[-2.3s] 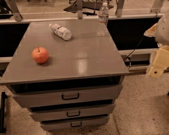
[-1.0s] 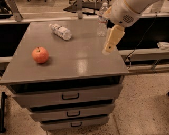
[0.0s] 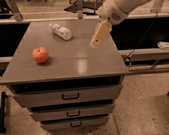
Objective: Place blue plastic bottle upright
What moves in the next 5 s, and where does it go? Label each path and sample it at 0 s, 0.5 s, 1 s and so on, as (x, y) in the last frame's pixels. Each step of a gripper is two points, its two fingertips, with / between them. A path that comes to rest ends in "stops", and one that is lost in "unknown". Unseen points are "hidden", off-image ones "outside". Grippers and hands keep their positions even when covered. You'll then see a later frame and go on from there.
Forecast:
robot gripper with yellow fingers: (93, 46)/(91, 44) (77, 39)/(77, 37) (61, 32)/(62, 31) (48, 26)/(50, 25) (46, 24)/(49, 23) (46, 23)/(50, 22) (45, 25)/(54, 23) (45, 28)/(58, 24) (46, 32)/(61, 25) (48, 34)/(63, 26) (51, 35)/(62, 27)

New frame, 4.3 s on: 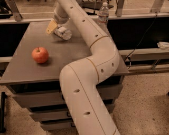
clear plastic bottle with white and blue label: (61, 32) (61, 32) (61, 32) (62, 30) (63, 23) (65, 17) (66, 13) (71, 12) (74, 12) (74, 11) (77, 14)
robot gripper with yellow fingers: (47, 34)/(63, 26) (50, 35)/(62, 27) (53, 35)/(62, 28) (56, 34)/(62, 27) (60, 28)/(65, 22) (63, 22)/(68, 17) (65, 19)/(71, 14) (70, 18)/(76, 12) (74, 18)/(79, 12) (74, 19)/(80, 11) (78, 22)/(83, 14)

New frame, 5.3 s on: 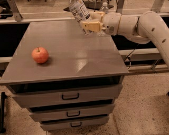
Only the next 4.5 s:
clear plastic bottle with white and blue label: (81, 16) (90, 19) (96, 23) (102, 29) (105, 34) (109, 38) (113, 40) (116, 42) (117, 42) (117, 43)
robot gripper with yellow fingers: (82, 25)/(87, 16) (90, 29)/(96, 21) (97, 34)/(102, 26) (102, 41)/(107, 32) (106, 45)/(110, 36) (109, 48)/(112, 40) (112, 51)/(116, 43) (114, 53)/(118, 45) (117, 57)/(120, 43) (119, 62)/(121, 39)

